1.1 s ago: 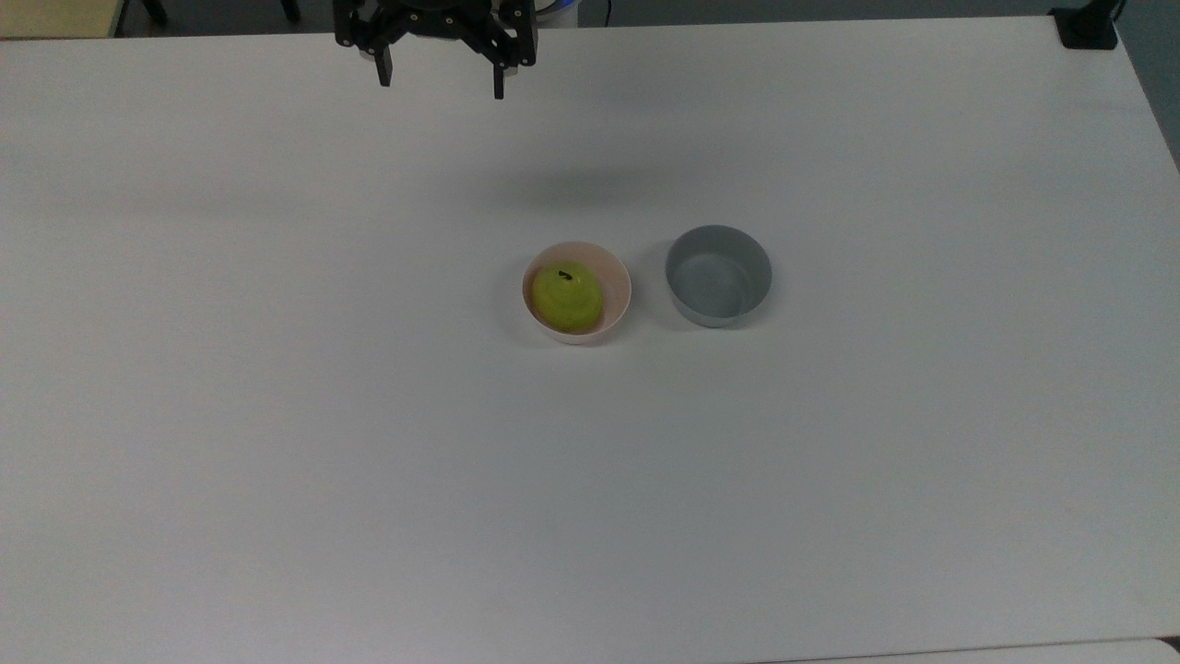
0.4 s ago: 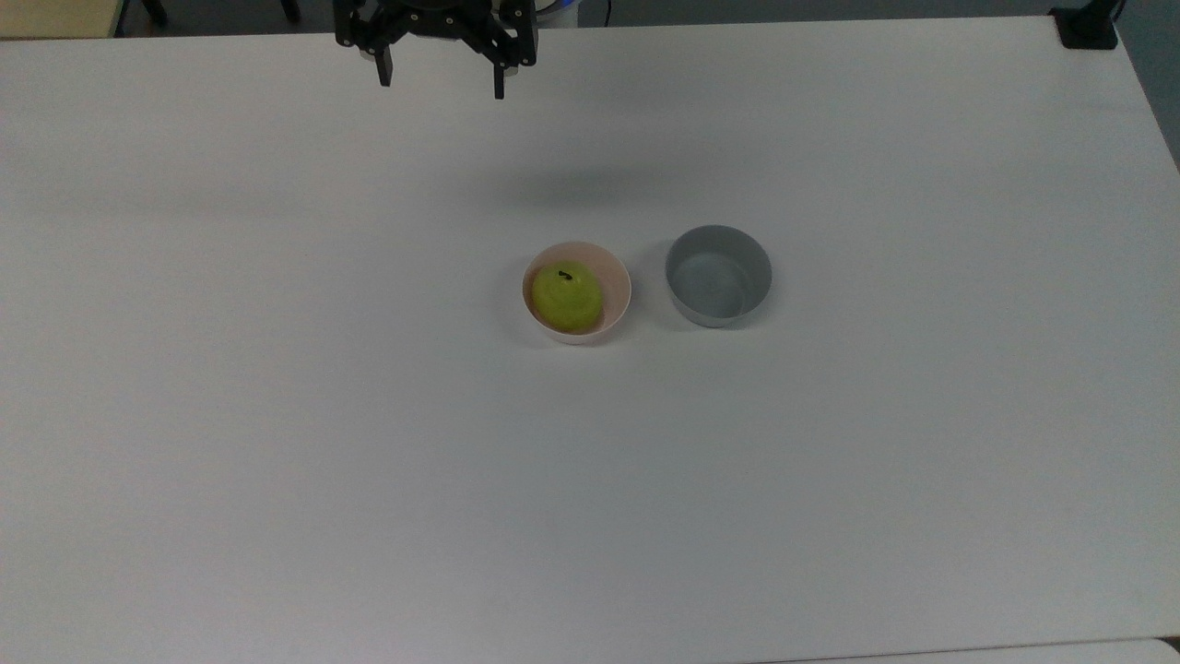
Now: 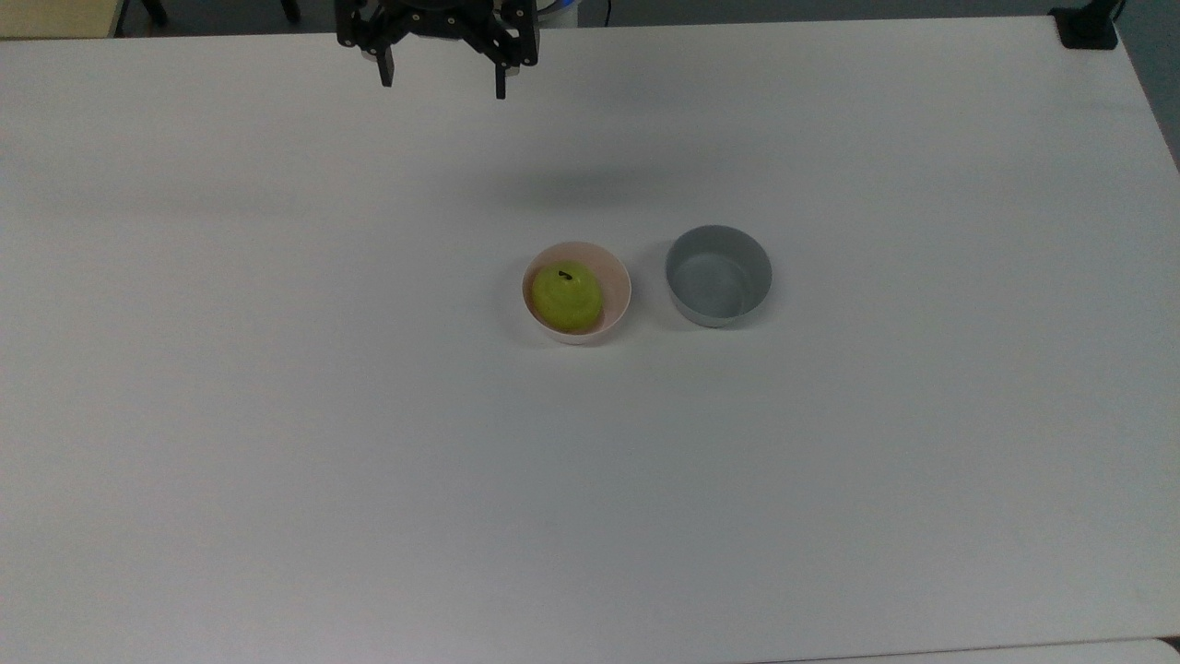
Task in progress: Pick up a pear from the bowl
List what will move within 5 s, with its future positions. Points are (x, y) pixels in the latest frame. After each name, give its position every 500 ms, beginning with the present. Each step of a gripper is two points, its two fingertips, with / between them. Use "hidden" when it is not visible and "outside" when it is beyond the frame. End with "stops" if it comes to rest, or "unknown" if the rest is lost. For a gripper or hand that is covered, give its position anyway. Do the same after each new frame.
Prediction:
green pear: (566, 297) (566, 297) (566, 297) (566, 297) (566, 297) (566, 297) (567, 297) (572, 297) (569, 292) (549, 256) (407, 242)
gripper: (396, 86)/(496, 96) (438, 99)/(538, 104) (490, 176)/(583, 174) (529, 237)/(612, 228) (535, 275)/(610, 264) (540, 286)/(613, 274) (539, 296)/(608, 284) (543, 297)/(604, 287) (540, 293)/(601, 283) (516, 253)/(584, 246) (370, 241)/(443, 237)

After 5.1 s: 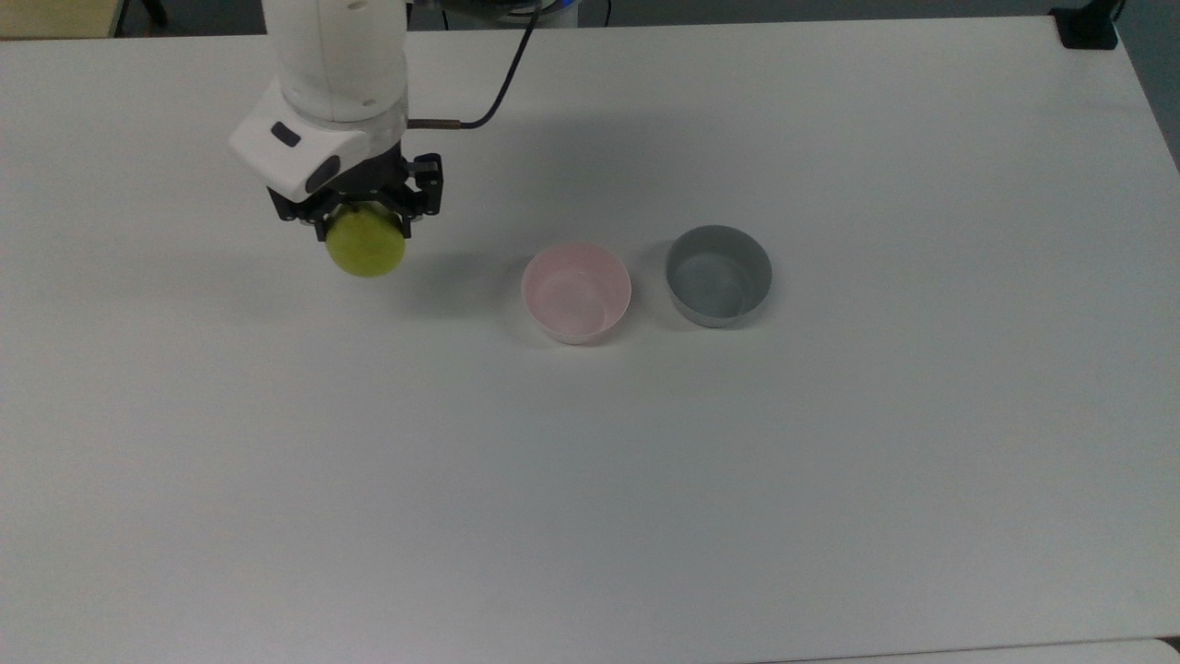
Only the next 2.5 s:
green pear: (365, 238) (327, 270) (327, 305) (333, 315) stops
gripper: (331, 235)/(404, 232) (284, 264)/(355, 263) (302, 301)/(367, 299) (305, 309)/(371, 306) (288, 302)/(371, 299) (300, 226)/(393, 227)

